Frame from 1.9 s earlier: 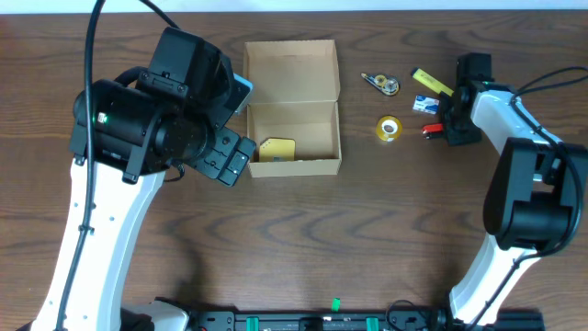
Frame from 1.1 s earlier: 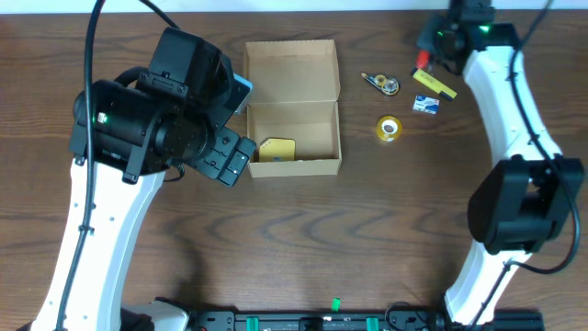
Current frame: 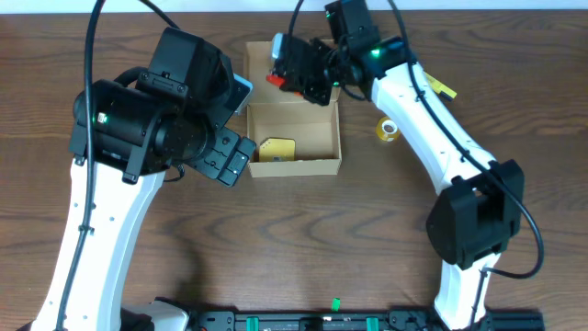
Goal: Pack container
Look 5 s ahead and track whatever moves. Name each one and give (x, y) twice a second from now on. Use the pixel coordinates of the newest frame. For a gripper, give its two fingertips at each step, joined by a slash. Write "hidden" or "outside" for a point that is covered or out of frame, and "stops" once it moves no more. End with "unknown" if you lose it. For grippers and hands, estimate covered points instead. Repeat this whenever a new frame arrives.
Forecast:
red stapler: (289, 85) (284, 106) (280, 124) (279, 126) stops
robot's right gripper: (282, 85)/(283, 79) (270, 125)/(270, 119) (276, 125)/(275, 118) (274, 128)/(274, 122) (274, 130)/(273, 124) (273, 134)/(272, 122) (273, 137)/(271, 118) (272, 125)/(273, 102) (314, 82)/(333, 54) (392, 76)/(434, 63) (375, 118)/(412, 109)

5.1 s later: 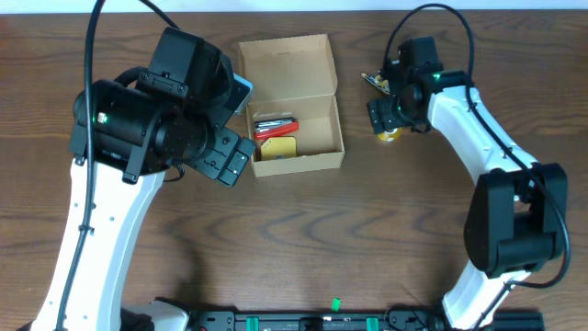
yellow tape roll: (389, 129) (389, 129) (389, 129) (389, 129) (389, 126) hidden hidden hidden hidden (320, 120) (319, 122)
robot's right gripper: (374, 120)/(409, 112) (371, 120)/(404, 113) (373, 125)/(405, 120) (376, 127)/(400, 125) (379, 129)/(399, 128) (353, 62)/(377, 56) (305, 105)/(326, 96) (308, 119)/(327, 111) stops

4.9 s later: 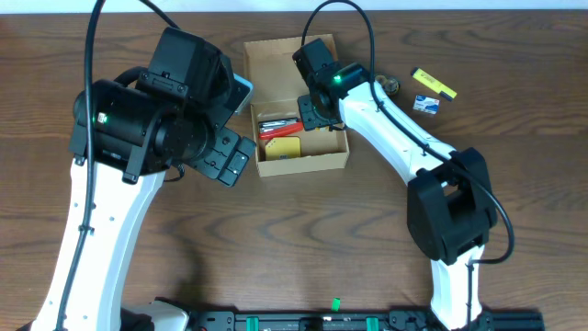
robot's right gripper: (310, 117)/(331, 113) (307, 117)/(334, 112) (308, 106)/(339, 99) (383, 54)/(422, 44) (390, 44)/(428, 29) (349, 83)/(382, 66) (359, 63)/(394, 43) (389, 59)/(425, 34) (374, 79)/(405, 51) (376, 87)/(405, 61) (404, 92)/(441, 91)

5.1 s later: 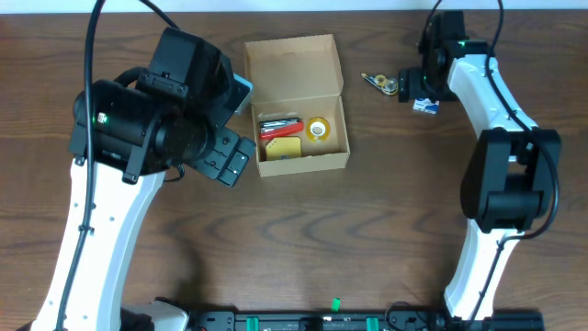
robot's right gripper: (405, 93)/(443, 94) (406, 86)/(444, 93) (406, 101)/(441, 110) (408, 100)/(439, 108) (412, 100)/(438, 107) (416, 101)/(434, 106) (414, 102)/(432, 108) (392, 69)/(414, 72) (322, 114)/(344, 113) (315, 140)/(336, 138) (320, 139)/(341, 137)

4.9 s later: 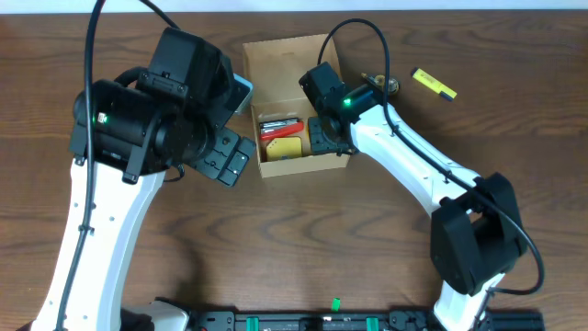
correction tape dispenser: (382, 84) (382, 84) (382, 84) (382, 84) (382, 84) (382, 84) (382, 84) (379, 84) (377, 77) (375, 64) (374, 52)
robot's right gripper: (320, 140)/(341, 138) (316, 139)/(346, 137) (305, 88)/(341, 82) (382, 46)/(427, 20) (371, 81)/(400, 51) (373, 91)/(401, 64) (374, 94)/(399, 71) (373, 95)/(394, 76) (376, 88)/(387, 79) (376, 88)/(389, 80) (389, 48)/(405, 39)

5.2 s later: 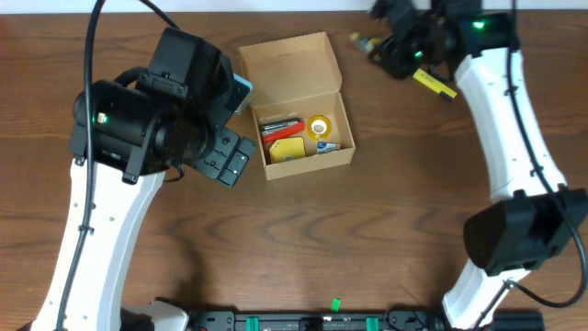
correction tape dispenser: (373, 47) (343, 85) (312, 124) (294, 148) (295, 151) (295, 154) stops
robot's right gripper: (368, 58)/(383, 45) (308, 134)/(309, 115) (296, 149)/(293, 131) (291, 151)/(288, 133) (292, 152)/(288, 132) (292, 154)/(287, 130) (296, 122)/(297, 89) (353, 53)/(378, 8) (399, 47)/(434, 17) (414, 67)/(450, 47) (421, 79)/(452, 65)

